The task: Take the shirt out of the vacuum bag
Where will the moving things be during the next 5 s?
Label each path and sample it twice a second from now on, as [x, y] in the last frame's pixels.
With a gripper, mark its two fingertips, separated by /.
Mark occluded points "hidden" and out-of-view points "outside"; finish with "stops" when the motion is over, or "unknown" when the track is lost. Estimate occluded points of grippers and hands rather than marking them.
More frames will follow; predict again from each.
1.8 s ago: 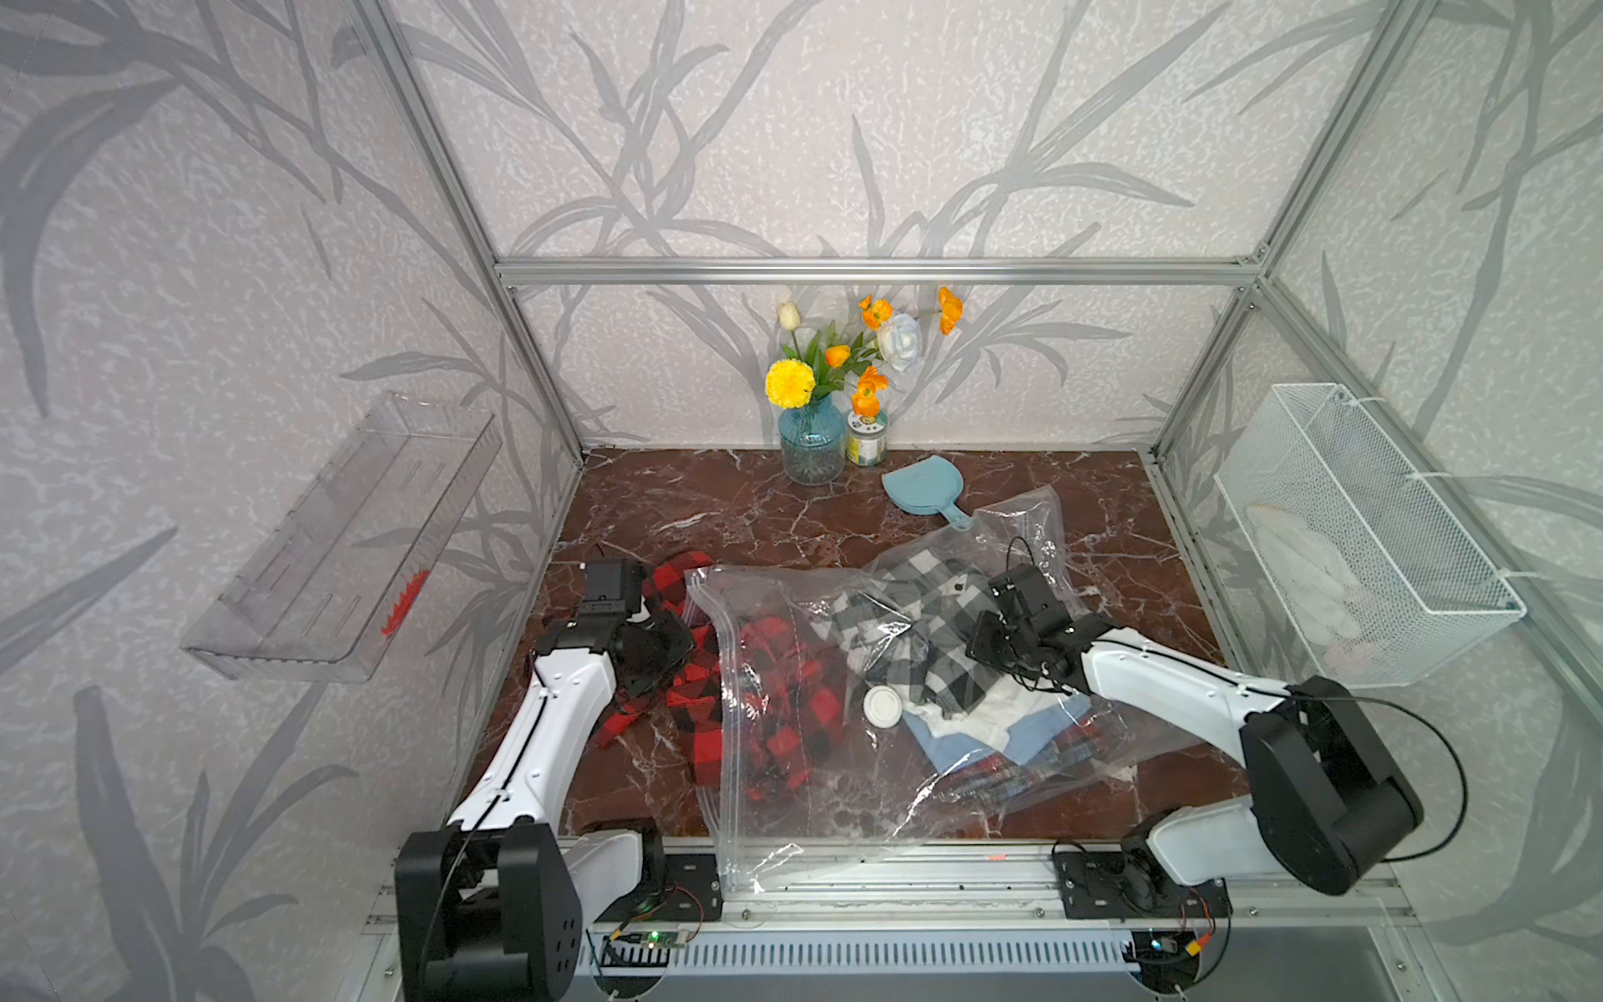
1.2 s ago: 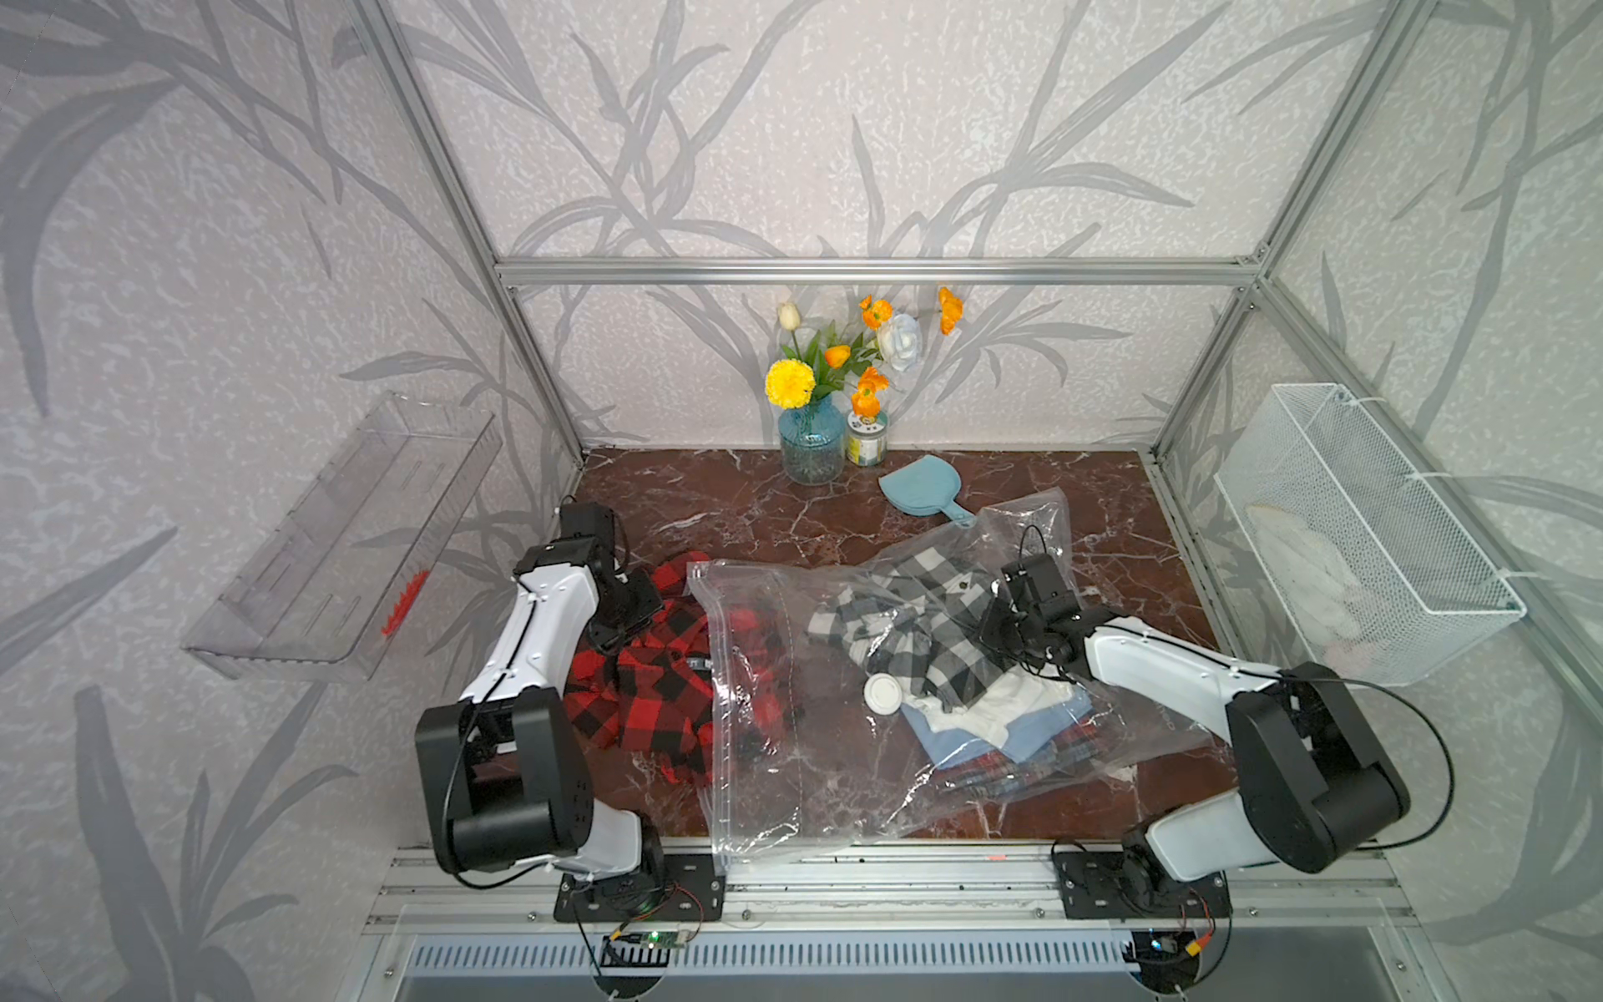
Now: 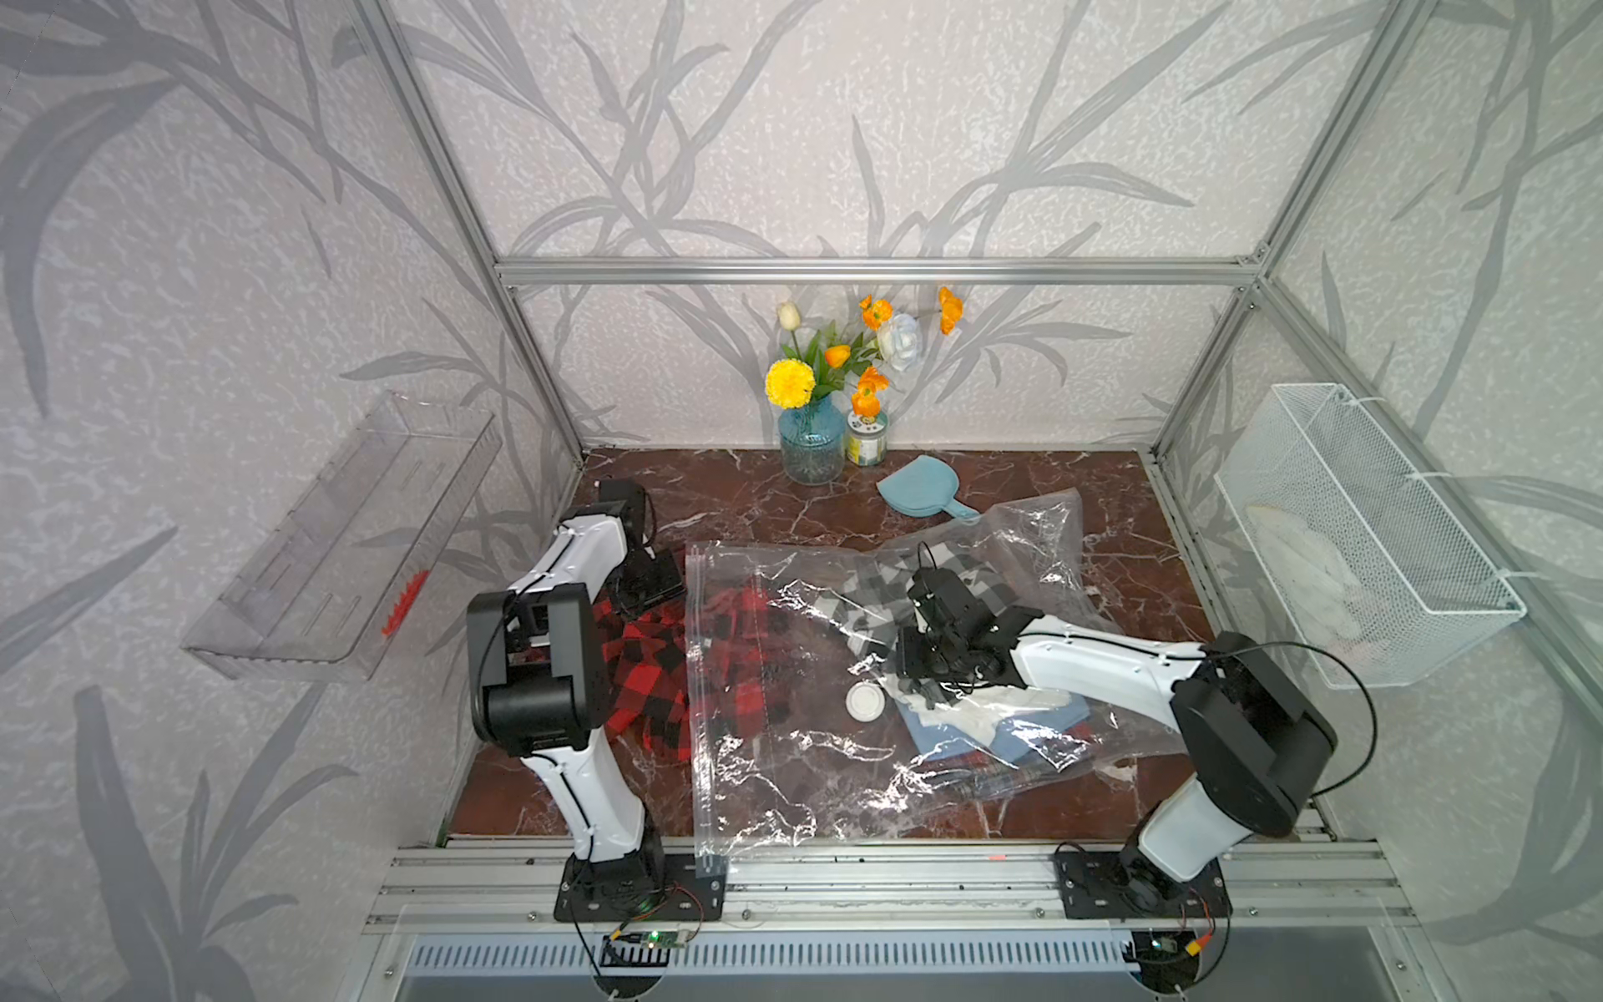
red and black plaid shirt: [669, 661] [690, 647] [686, 642] [684, 639] [686, 638] [684, 639] [679, 646] [661, 639] [649, 634] stops
black and white plaid shirt: [914, 609] [946, 586] stops
clear plastic vacuum bag: [912, 674] [935, 647] stops
white garment: [984, 679] [1007, 648] stops
light blue folded garment: [982, 684] [1011, 650] stops
left gripper: [674, 581]/[676, 591] [682, 587]/[680, 608] [710, 627]/[705, 651] [738, 646]/[731, 671] [741, 652]/[740, 663] [724, 641]/[724, 651] [682, 639]/[682, 649] [641, 611]/[641, 621] [624, 596]/[624, 606] [619, 584]/[619, 594] [637, 578]/[632, 599]
right gripper: [902, 649]/[904, 666] [935, 617]/[938, 631] stops

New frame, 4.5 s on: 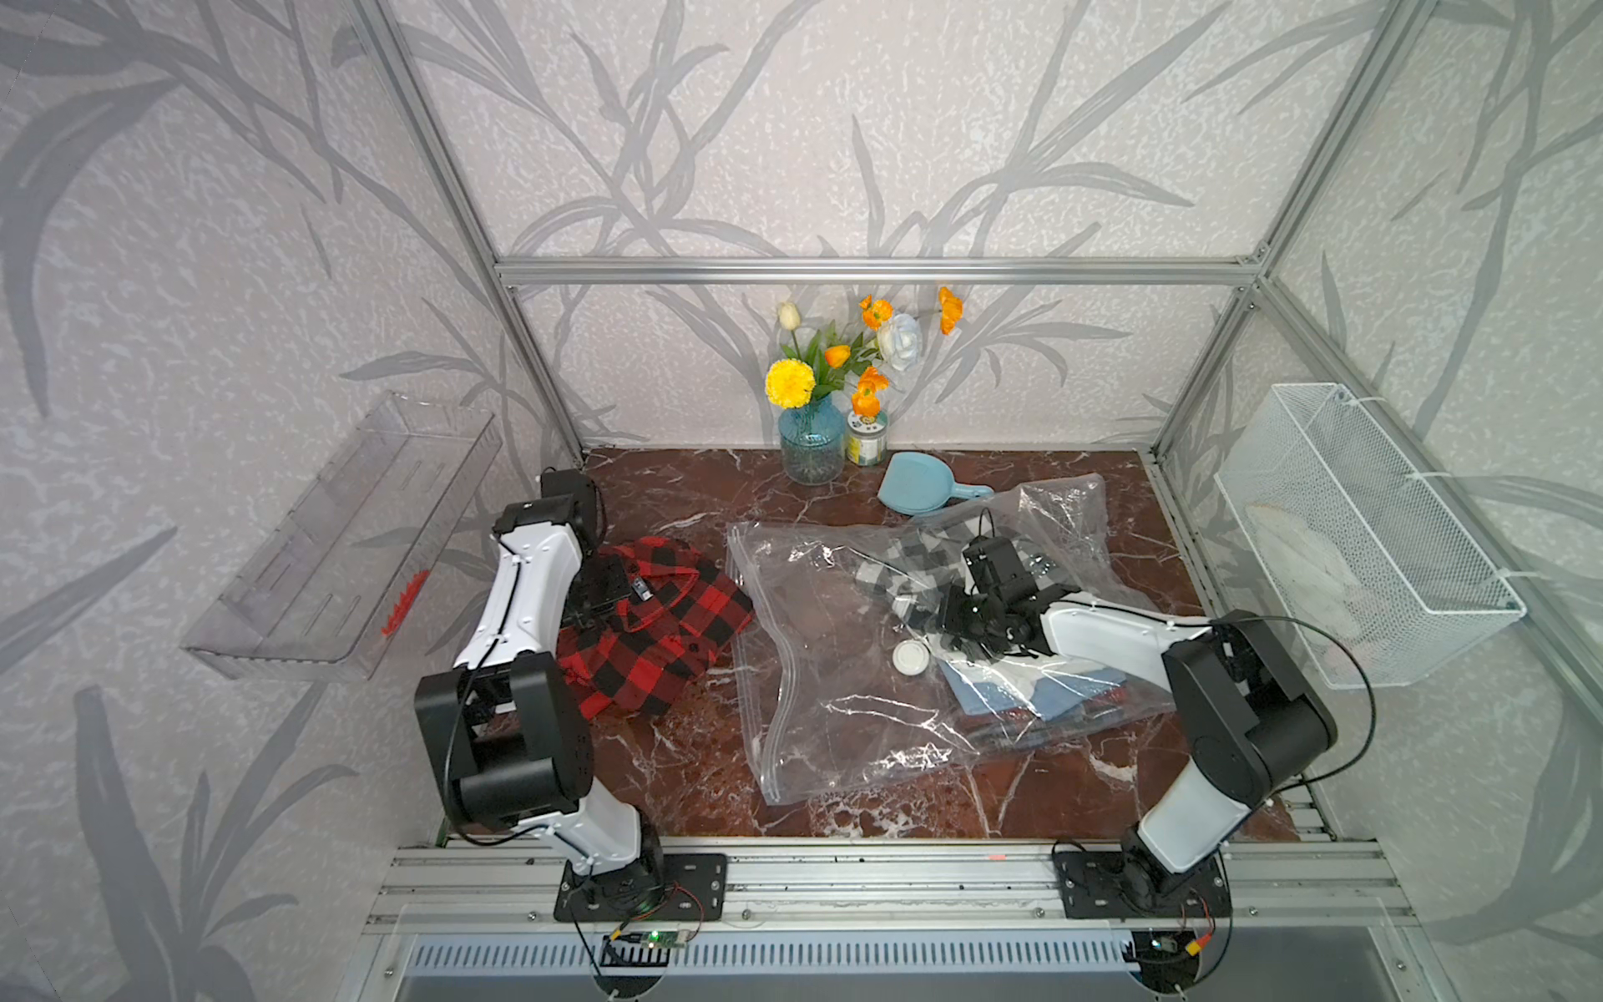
left gripper: [619, 584]/[619, 594] [637, 578]/[632, 599] [658, 604]/[654, 630] [653, 607]/[650, 633] [637, 608]/[634, 632] [666, 633]/[665, 649] [687, 650]/[687, 664] [671, 656]/[671, 668] [634, 654]/[632, 667] [611, 651]/[610, 664] [603, 626]/[603, 639]

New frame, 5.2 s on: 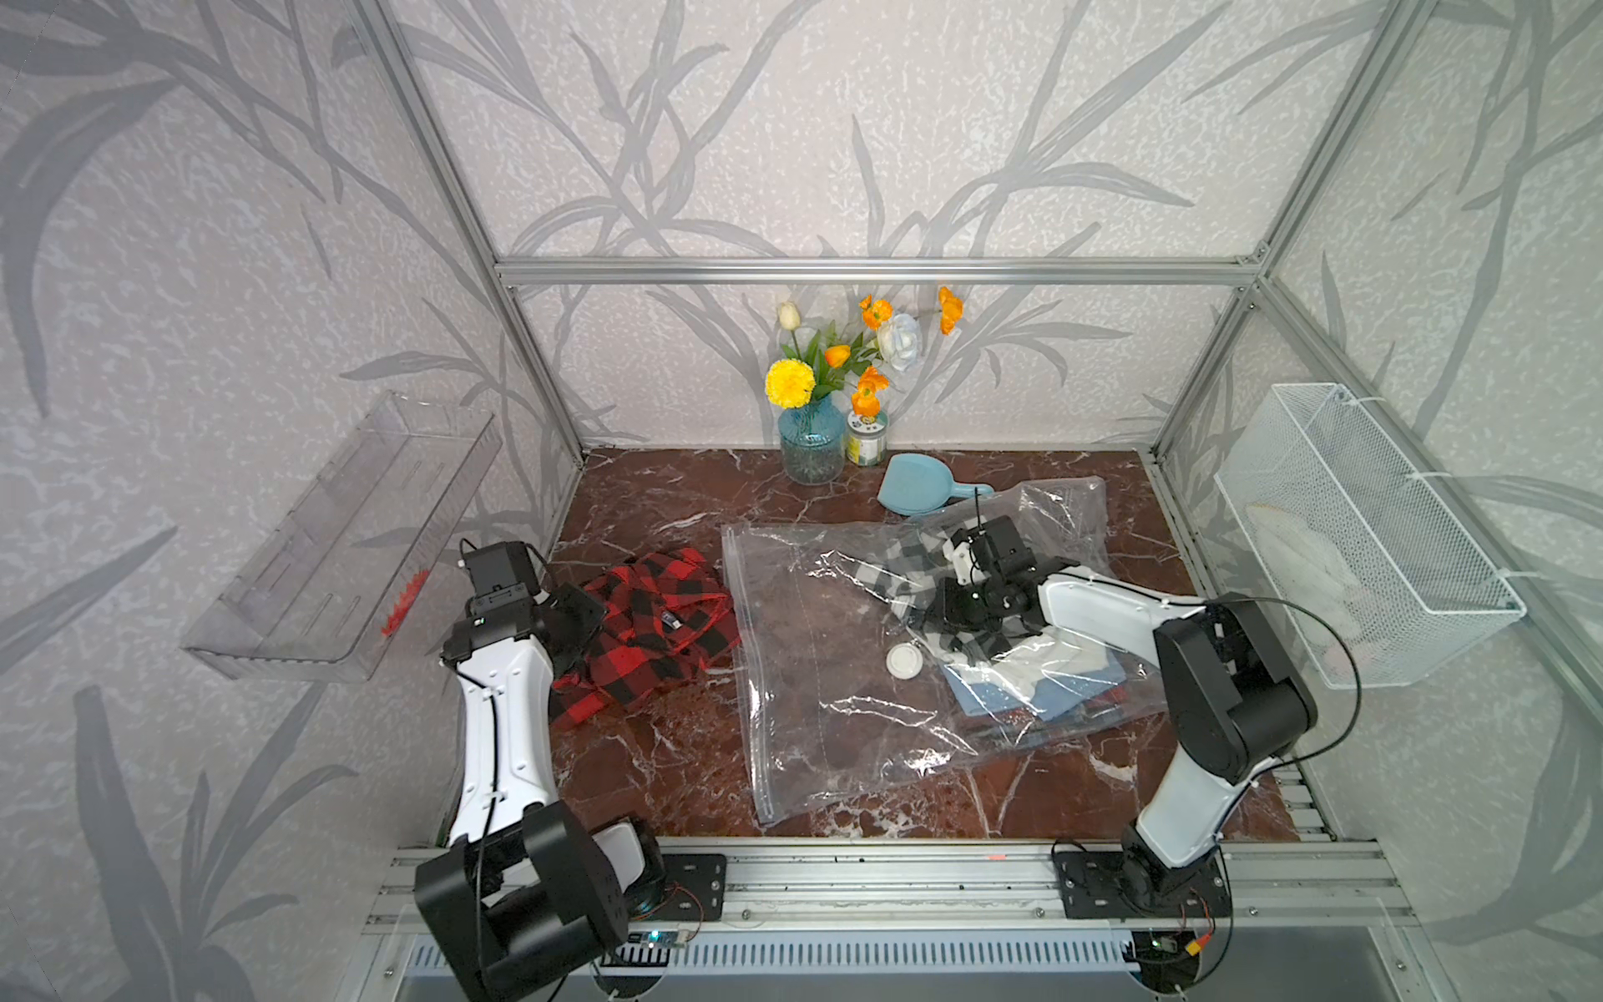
red and black plaid shirt: [629, 631] [629, 629] [624, 621] [621, 627] [621, 631] [624, 629] [628, 626] [632, 616] [639, 579] stops
left gripper: [599, 611]/[599, 624] [621, 586]/[621, 599] [614, 549]/[614, 561] [590, 572]/[587, 589] [600, 574]/[598, 594] [629, 580]/[627, 598] [654, 607]/[650, 622] [678, 618]/[673, 631] [696, 564]/[691, 579] [684, 519]/[686, 541] [707, 617]/[700, 644]
right gripper: [927, 606]/[929, 619] [924, 606]/[927, 619] [924, 606]/[927, 619] [924, 606]/[927, 619] [924, 606]/[927, 619] [924, 606]/[927, 619] [924, 606]/[927, 619] [924, 606]/[927, 619] [924, 606]/[927, 619] [924, 606]/[927, 619] [965, 586]/[972, 605]

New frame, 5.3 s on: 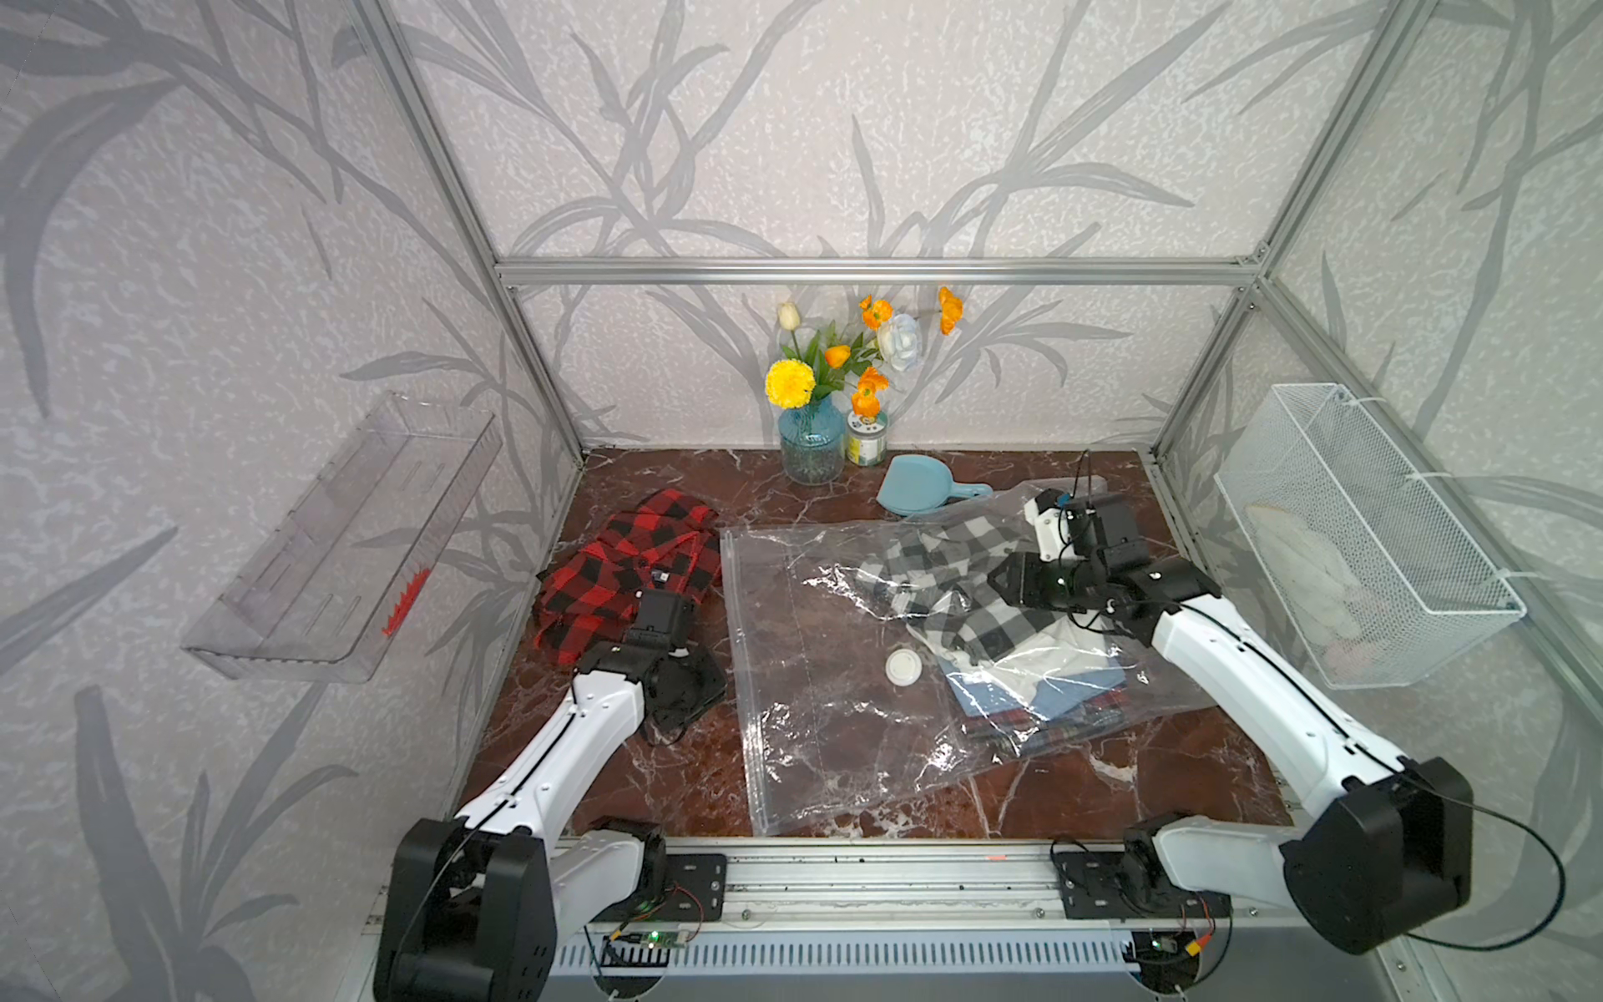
left gripper: [721, 676]/[709, 706] [750, 659]/[744, 685] [779, 642]/[780, 664] [802, 632]/[807, 651] [803, 640]/[808, 656] [802, 639]/[806, 655] [821, 616]/[824, 635] [846, 597]/[849, 617] [864, 582]/[867, 602] stops
right gripper: [989, 574]/[999, 596] [917, 612]/[933, 635] [845, 651]/[866, 673] [807, 673]/[826, 690] [816, 659]/[826, 669] [820, 643]/[830, 653] [823, 647]/[833, 657] [824, 649]/[834, 659] [823, 654]/[847, 672] [863, 640]/[901, 669] [957, 607]/[976, 633]

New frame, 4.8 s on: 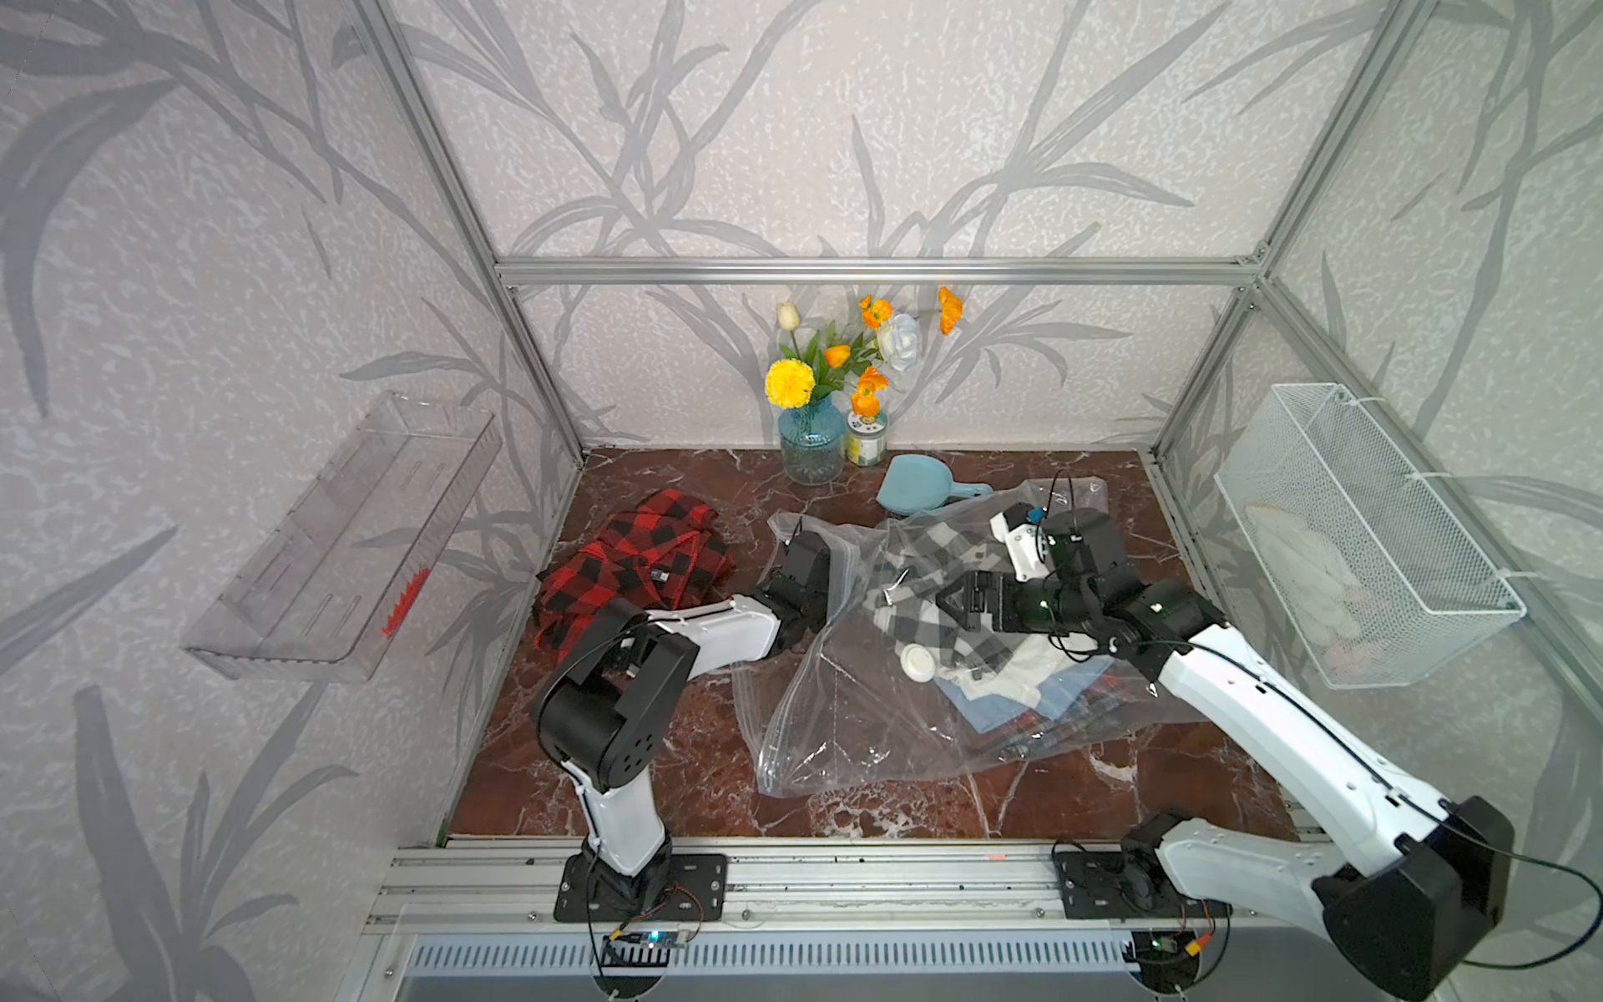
black and white plaid shirt: [954, 594] [944, 609] [923, 625] [903, 633] [854, 660] [801, 674] [754, 681] [718, 676] [679, 661] [651, 638] [638, 608]
clear plastic vacuum bag: [942, 641] [932, 649] [926, 655] [923, 656] [916, 658] stops
white garment: [1007, 641] [992, 644] [984, 642] [980, 640] [976, 637] [969, 636] [962, 636] stops
light blue folded garment: [1004, 646] [979, 646] [971, 646] [968, 646] [965, 646] [964, 646] [964, 646] [962, 643] stops
left gripper: [859, 584]/[862, 594] [852, 596]/[854, 606] [827, 634]/[829, 644] [803, 641]/[805, 651] [755, 667]/[758, 677] [712, 662]/[714, 672] [676, 644]/[676, 654] [659, 605]/[658, 615] [642, 561]/[639, 571] [625, 525]/[621, 535] [623, 494]/[614, 504]
right gripper: [937, 596]/[959, 624] [987, 624]/[1002, 646] [1004, 640]/[1012, 655] [1001, 642]/[1008, 655] [995, 639]/[1003, 652] [993, 638]/[1001, 650] [992, 636]/[999, 649] stops

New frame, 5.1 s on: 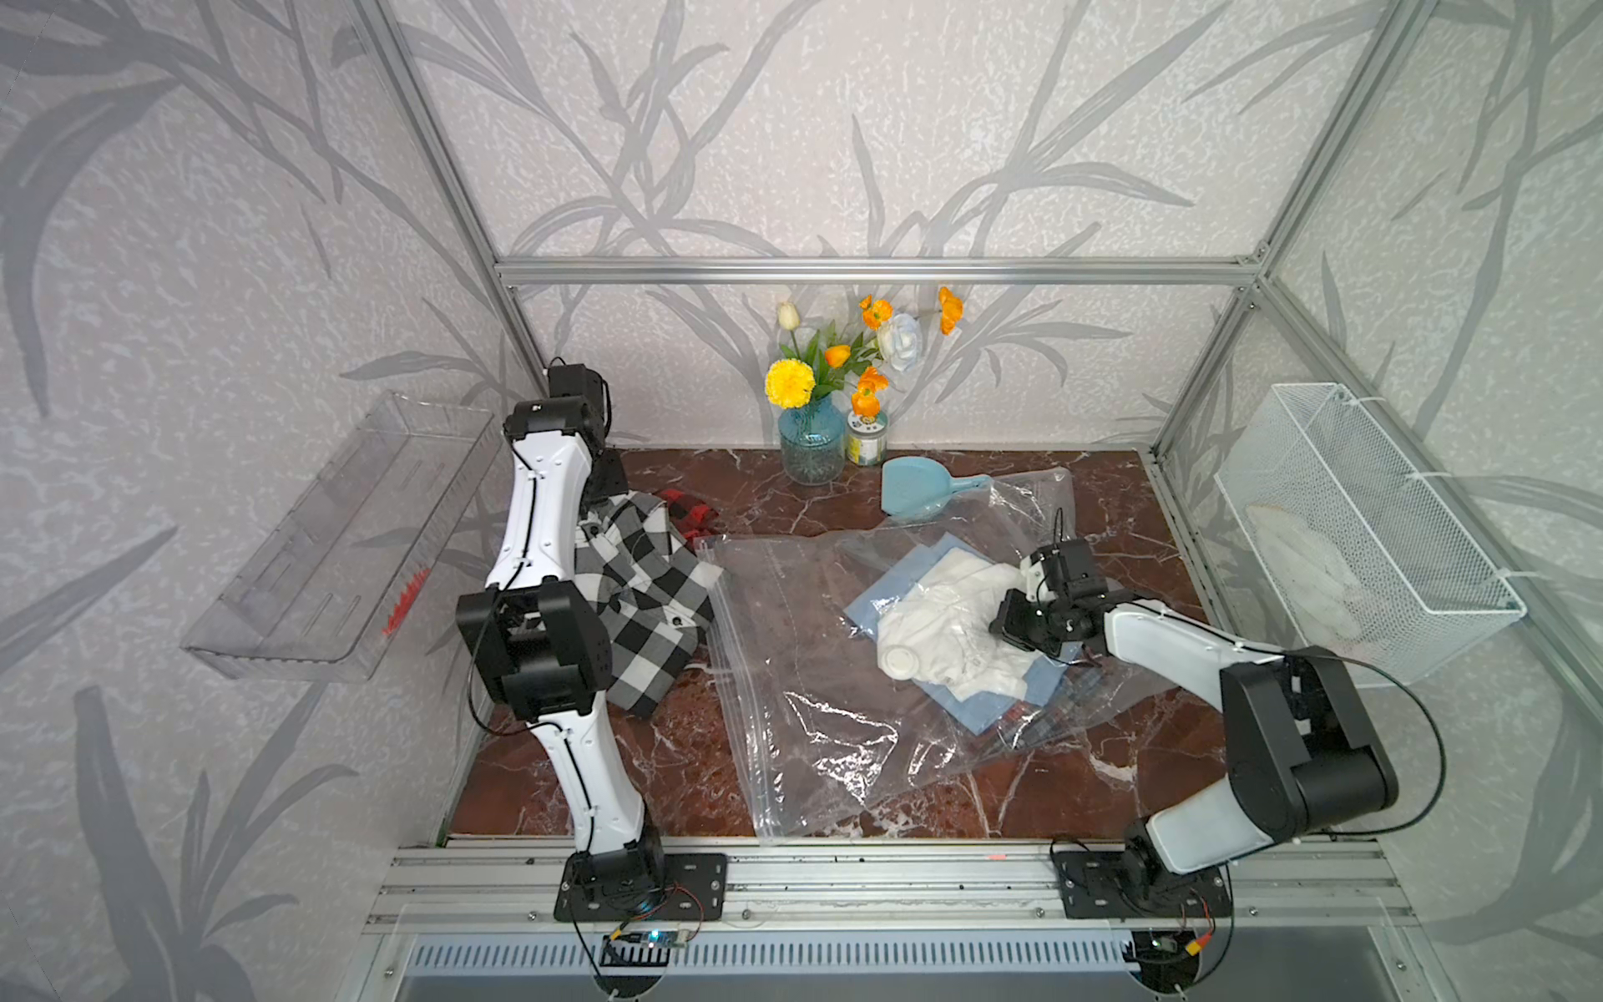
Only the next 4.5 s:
left gripper: [624, 488]/[614, 498] [629, 488]/[609, 501] [635, 539]/[620, 560] [625, 566]/[614, 592] [611, 572]/[604, 598] [611, 588]/[603, 613] [607, 597]/[599, 622] [601, 594]/[596, 611] [599, 614]/[594, 629] [599, 669]/[594, 682]

